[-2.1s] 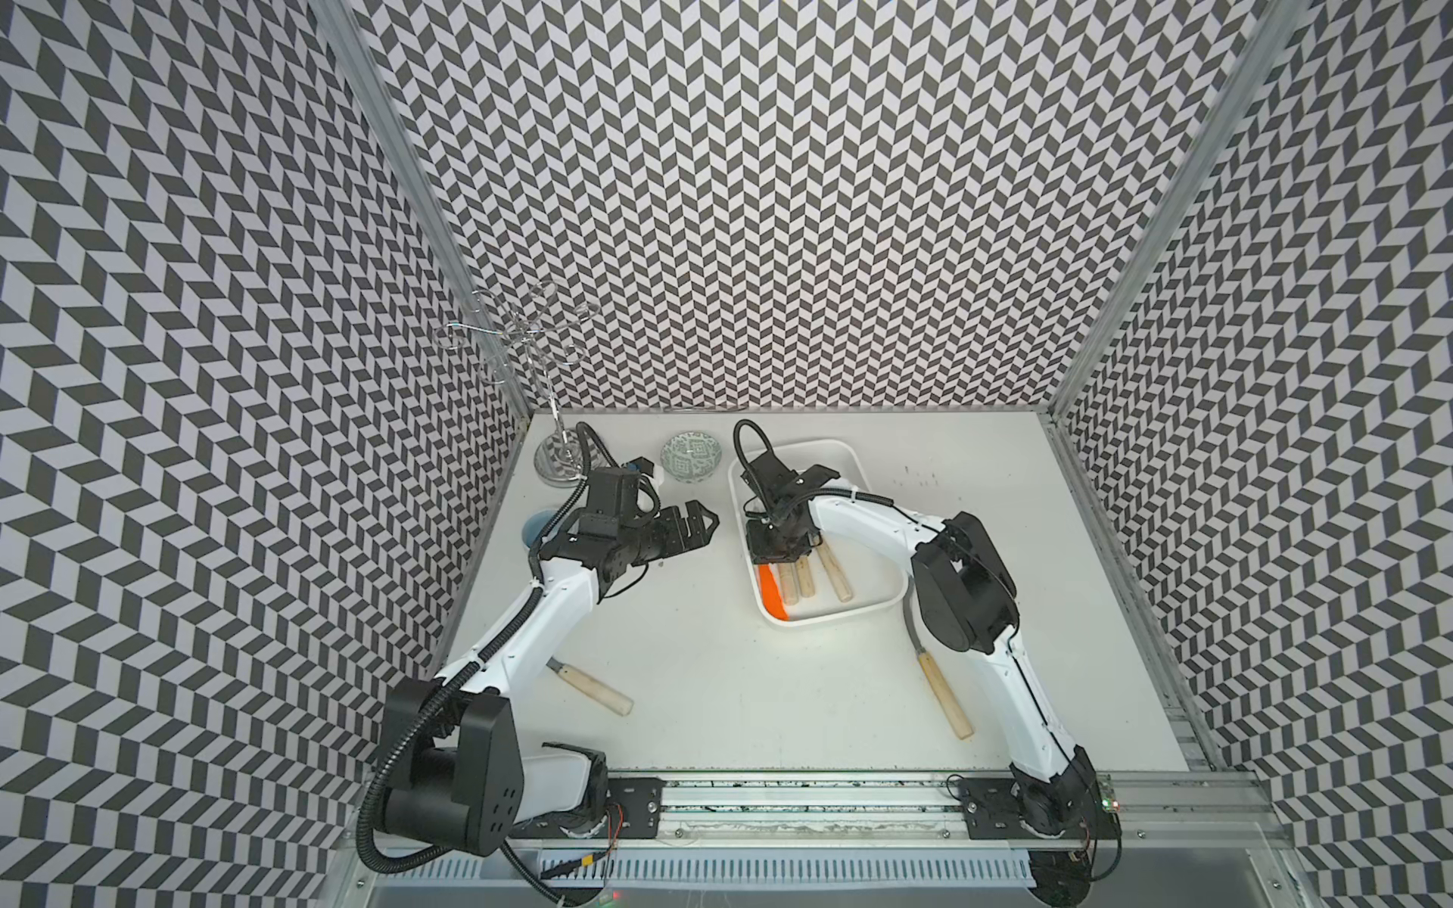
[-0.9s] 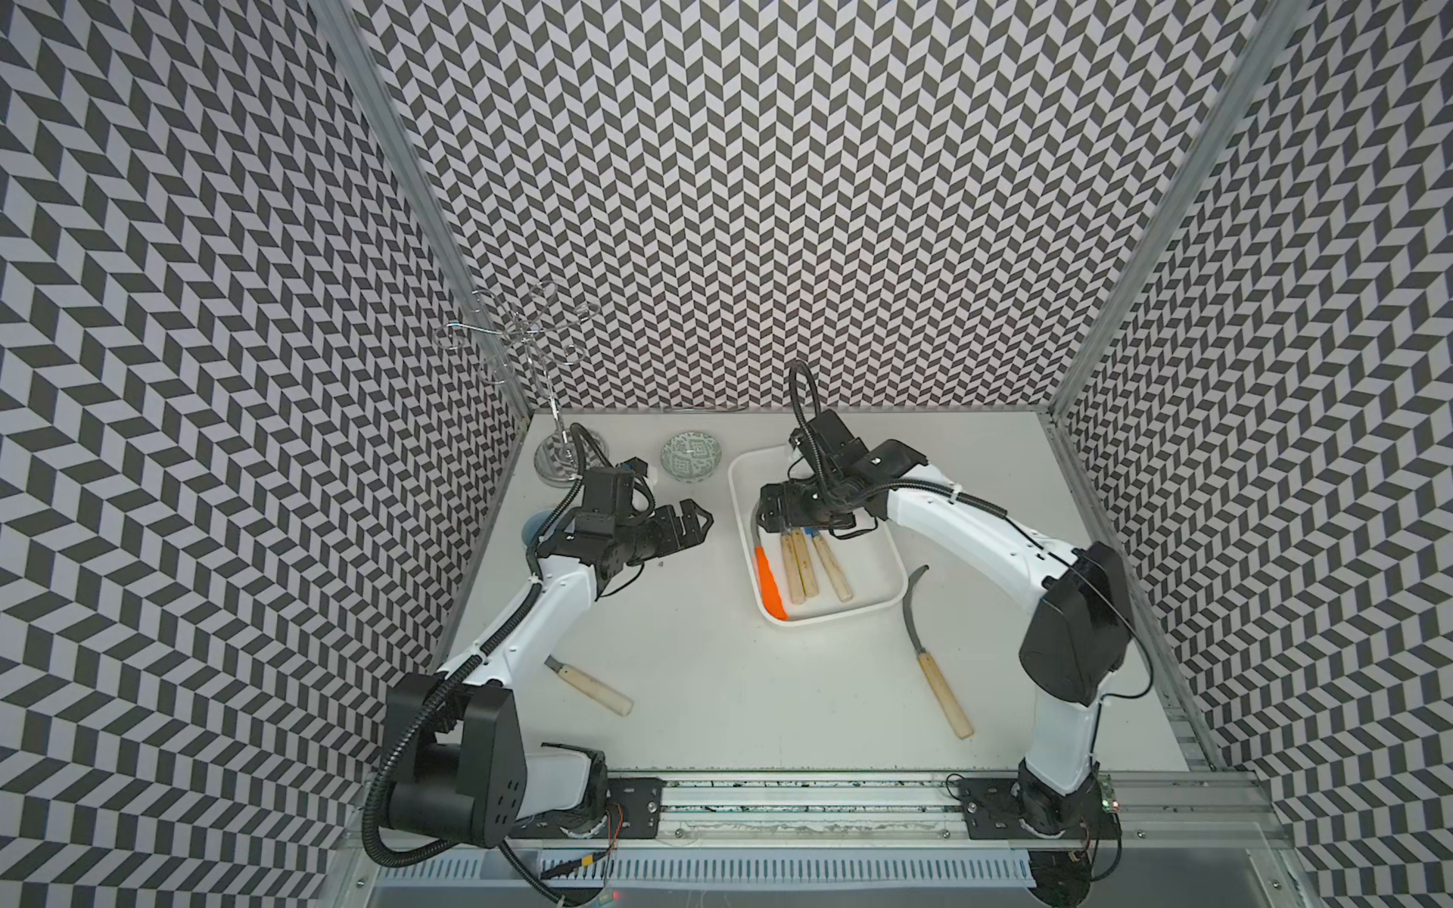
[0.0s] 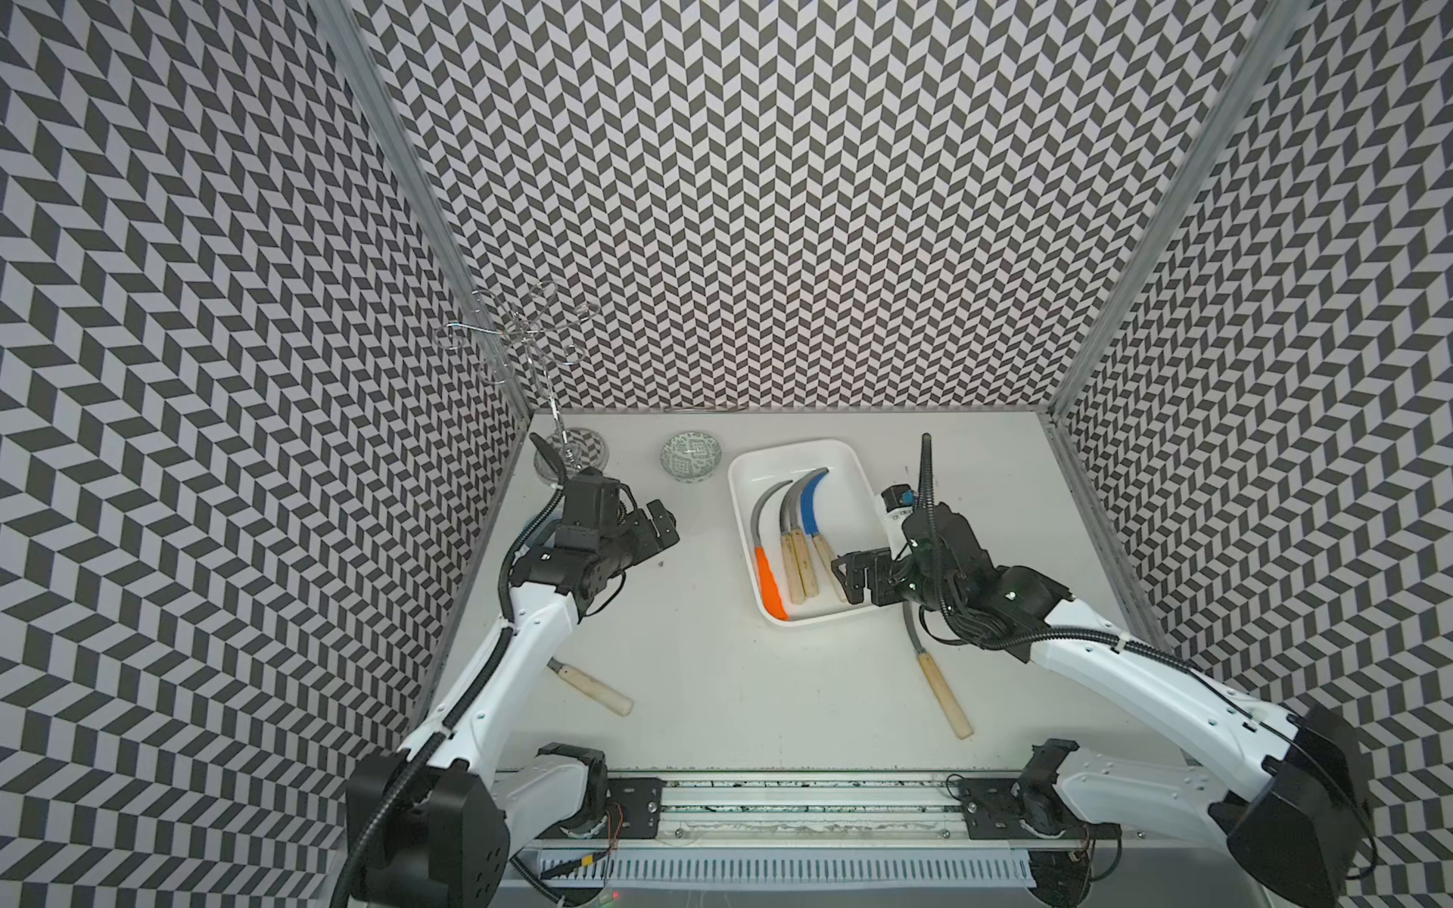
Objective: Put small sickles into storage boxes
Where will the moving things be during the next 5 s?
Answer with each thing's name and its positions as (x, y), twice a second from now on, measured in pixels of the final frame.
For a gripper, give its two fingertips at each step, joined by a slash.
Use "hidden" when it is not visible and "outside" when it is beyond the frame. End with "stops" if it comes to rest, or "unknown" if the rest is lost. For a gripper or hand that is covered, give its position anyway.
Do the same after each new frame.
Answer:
robot's left gripper: (621, 546)/(671, 518) (569, 593)/(614, 550) (570, 662)/(606, 609) (555, 685)/(593, 630) (561, 700)/(595, 646) (565, 702)/(593, 651) (569, 695)/(587, 661) (569, 694)/(588, 661) (575, 685)/(584, 669) stops

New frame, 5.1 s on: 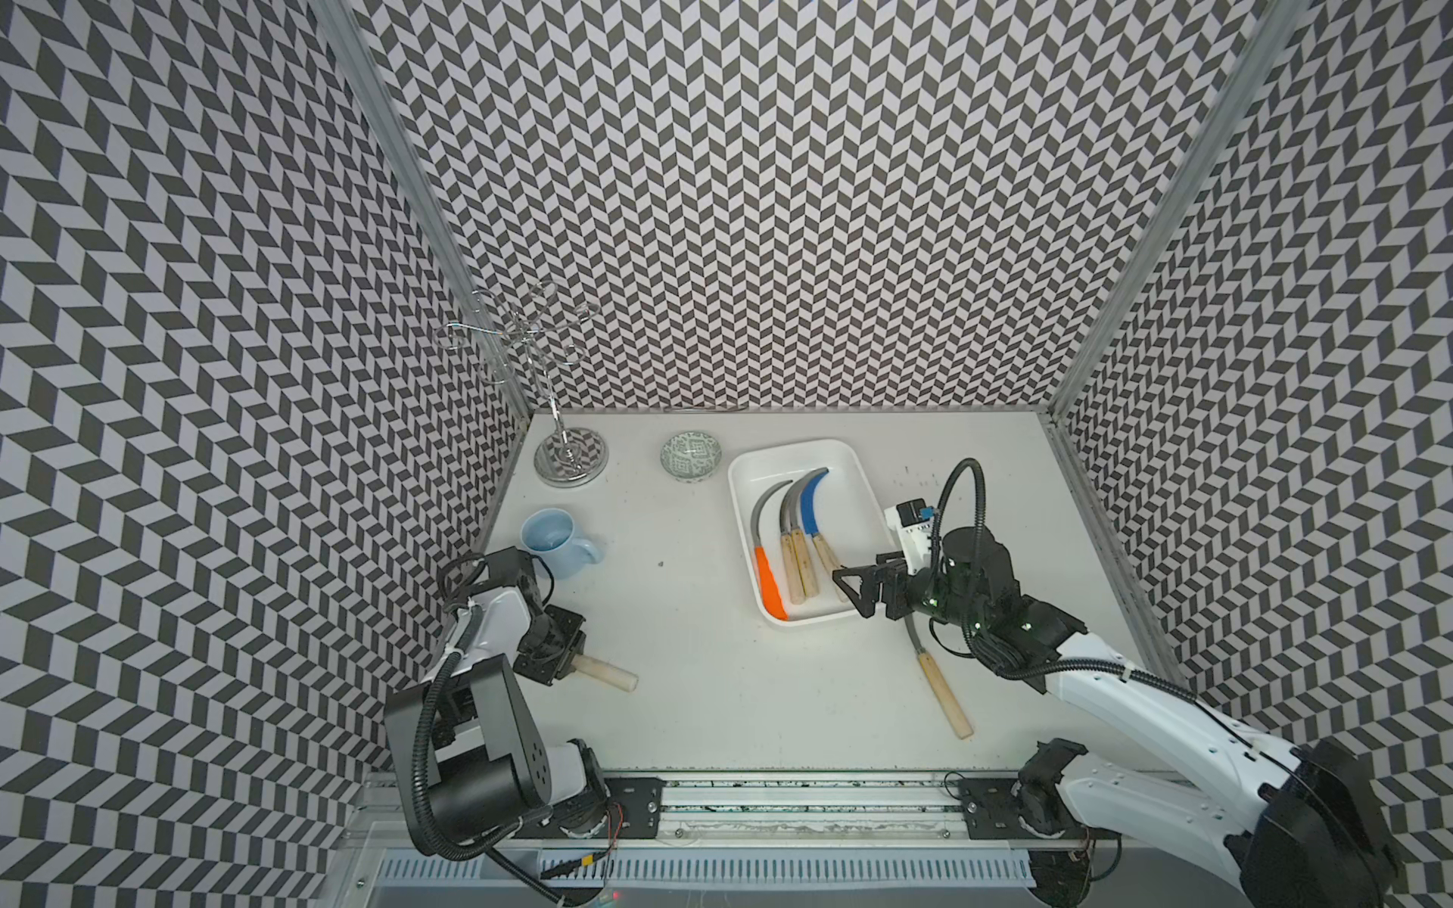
sickle with pale wooden handle: (579, 663) (565, 651) (549, 637) (546, 621) (579, 594) (641, 574) (704, 554) (735, 549) (761, 545) (772, 539) (778, 537)
robot's left gripper: (572, 669)/(579, 656) (553, 657)/(559, 643) (533, 646)/(539, 631) (519, 625)/(526, 611) (557, 588)/(565, 574) (621, 569)/(631, 558) (687, 541)/(698, 532) (730, 540)/(743, 535) (751, 533)/(764, 529) (770, 515)/(783, 512) (773, 526)/(785, 523)
robot's right gripper: (833, 575)/(874, 561) (835, 575)/(875, 561) (833, 577)/(873, 565) (833, 579)/(873, 568) (834, 578)/(875, 567) (843, 573)/(887, 565) (875, 559)/(927, 564) (883, 555)/(935, 562) stops

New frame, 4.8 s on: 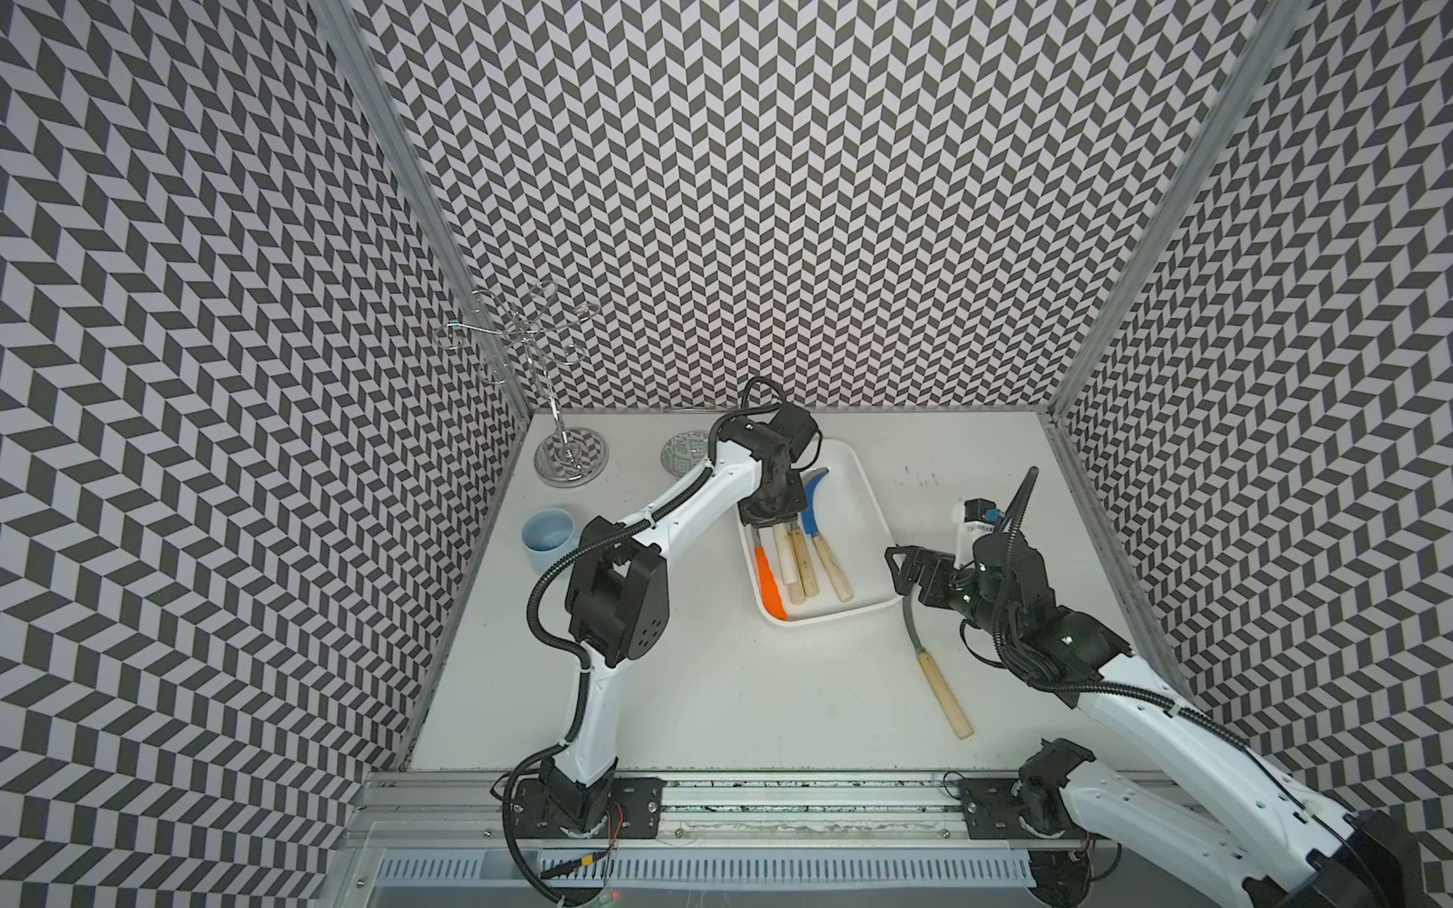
robot's left gripper: (773, 522)/(786, 519) (772, 532)/(784, 529) (772, 538)/(785, 534) (772, 545)/(784, 542) (768, 551)/(780, 548) stops

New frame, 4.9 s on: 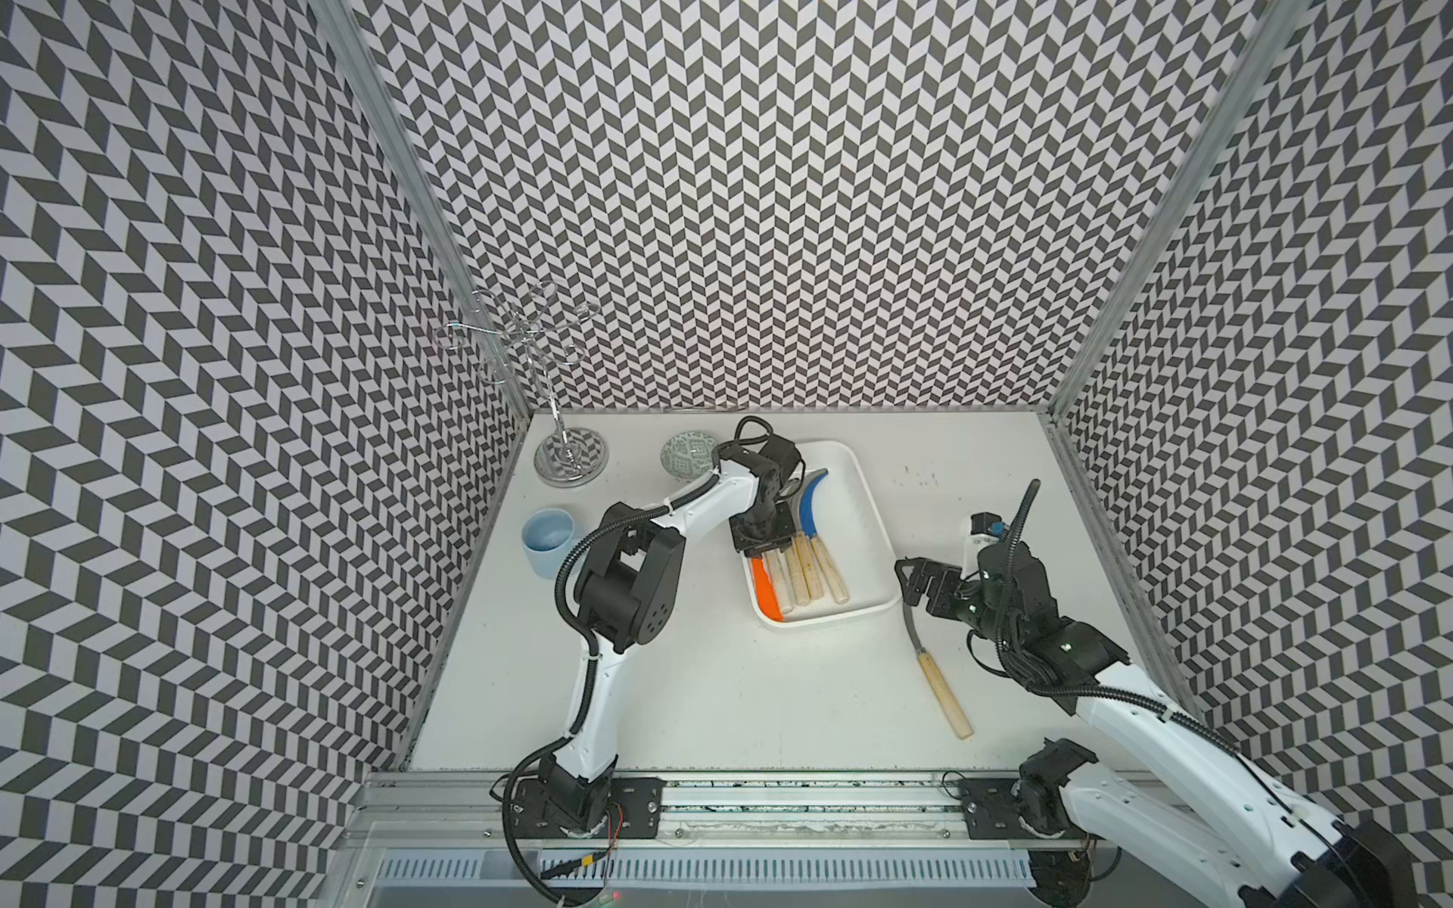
robot's left gripper: (763, 555)/(783, 550) (765, 540)/(802, 530) (755, 522)/(813, 508) (706, 533)/(758, 519) (689, 538)/(739, 527) (693, 533)/(742, 526) stops
robot's right gripper: (897, 564)/(948, 576) (896, 565)/(947, 576) (900, 579)/(953, 592) (897, 628)/(954, 645) (903, 668)/(960, 679) (906, 678)/(952, 683) (912, 676)/(946, 680) (916, 679)/(943, 682) stops

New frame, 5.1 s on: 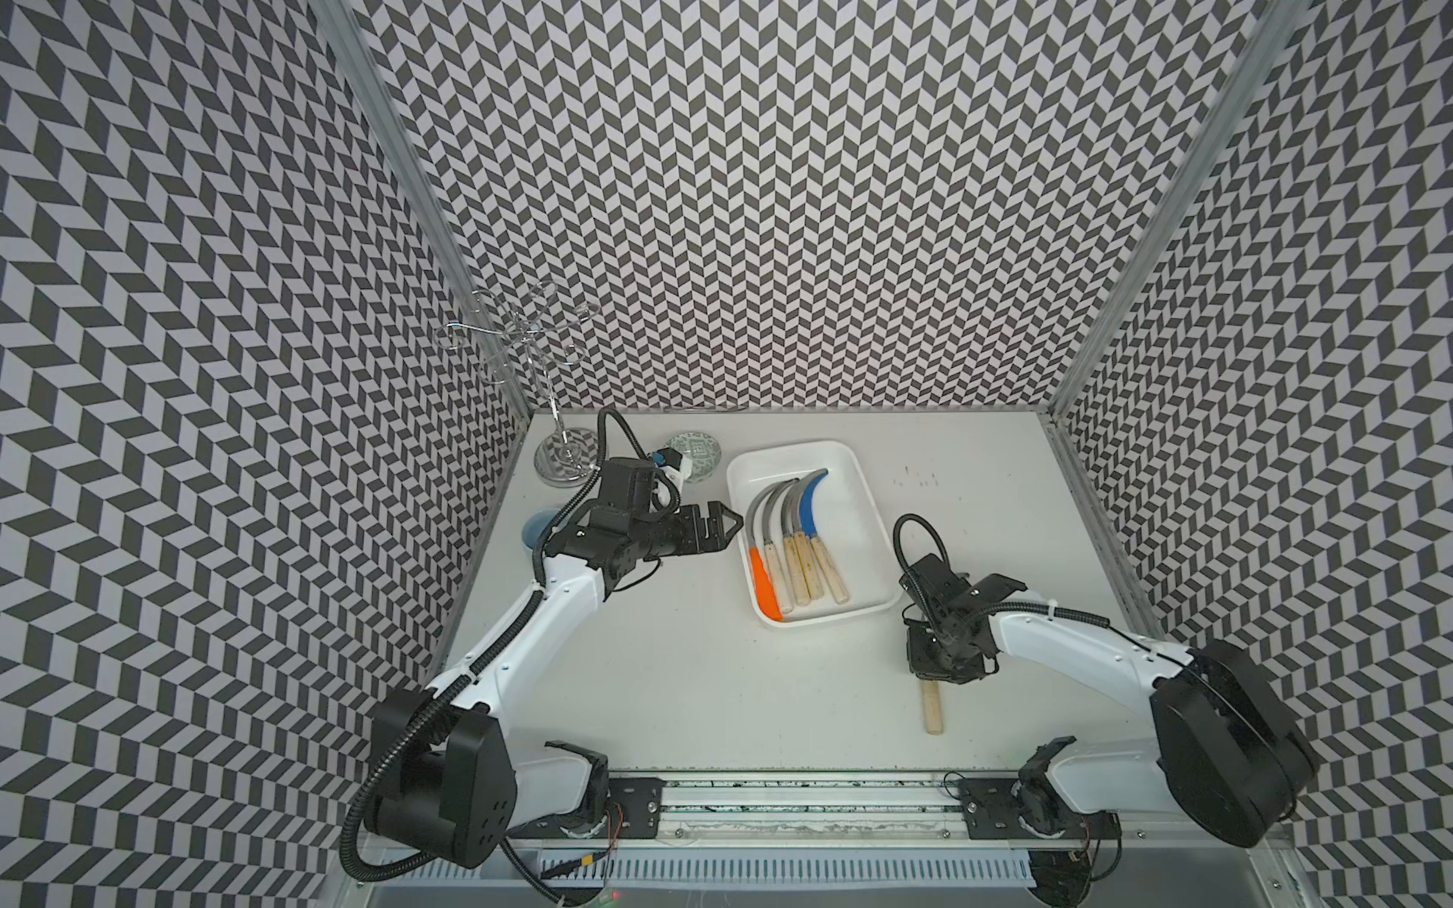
sickle with tan wooden handle: (929, 658) (930, 641) (938, 615) (938, 577) (925, 543) (905, 530) (872, 523) (857, 527) (843, 531) (847, 544) (845, 547)
robot's right gripper: (919, 672)/(933, 674) (922, 656)/(936, 657) (932, 626)/(946, 628) (931, 587)/(946, 589) (916, 549)/(930, 551) (901, 538)/(915, 540) (851, 526)/(865, 526) (833, 527)/(847, 526) (834, 539)/(847, 536) (840, 557)/(853, 553) (838, 560)/(851, 556)

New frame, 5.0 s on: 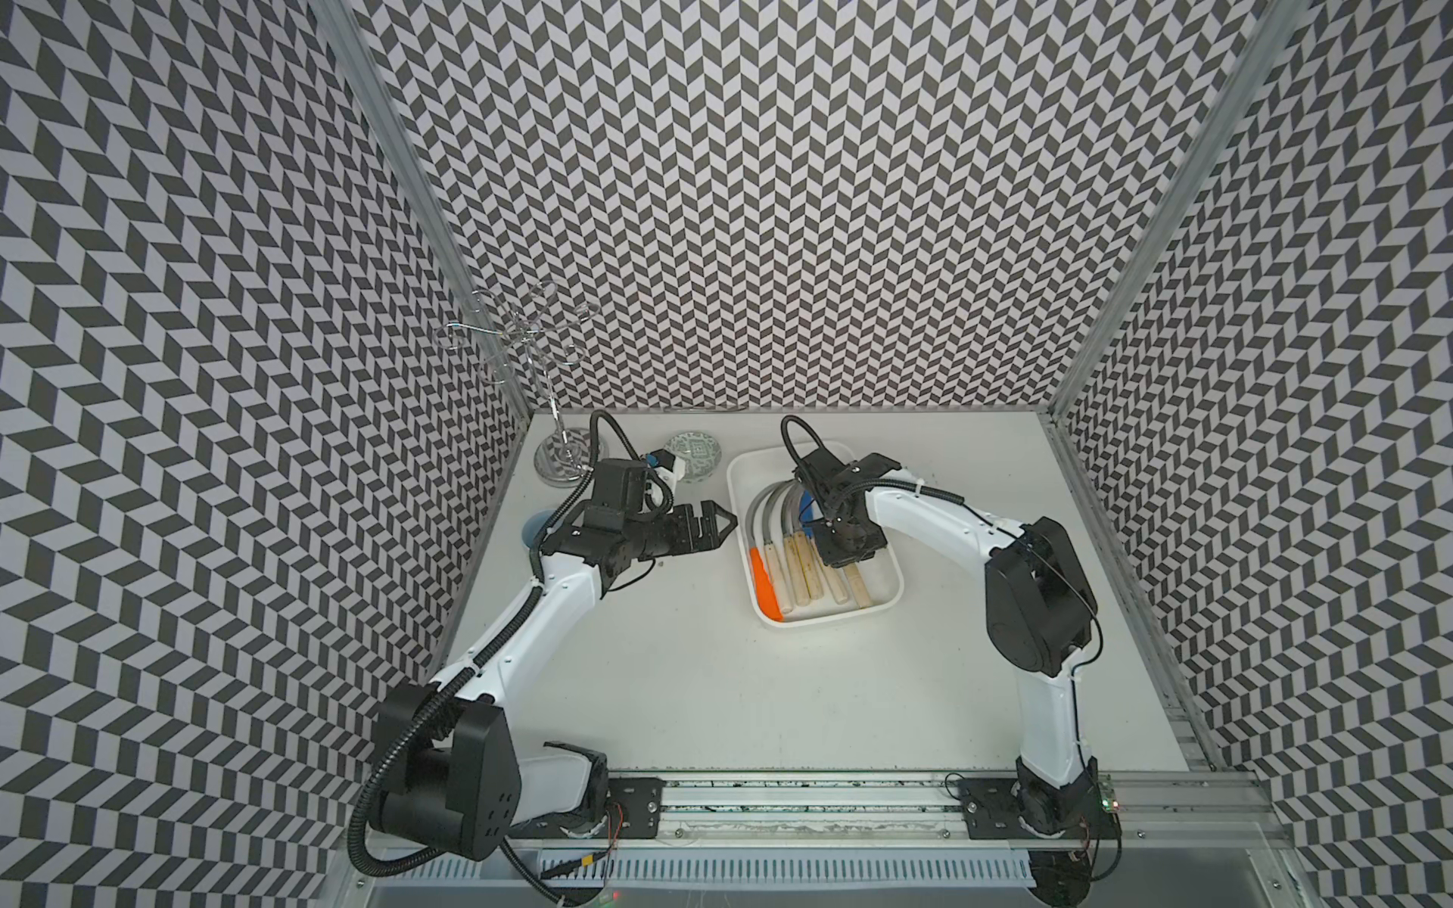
robot's left gripper: (691, 529)/(735, 521) (691, 530)/(736, 521) (690, 530)/(734, 521) (691, 530)/(734, 521) (691, 531)/(735, 522) (691, 531)/(735, 522) (691, 531)/(735, 522) (690, 531)/(734, 522) (679, 527)/(725, 520) (622, 482)/(679, 477) (578, 478)/(640, 468)
robot's right gripper: (838, 561)/(850, 557) (836, 569)/(848, 565) (837, 570)/(849, 565) (837, 574)/(848, 569) (837, 575)/(848, 570) (837, 575)/(852, 568) (833, 577)/(860, 565) (825, 562)/(877, 543) (838, 538)/(898, 528) (901, 509)/(963, 516) (967, 496)/(1033, 508)

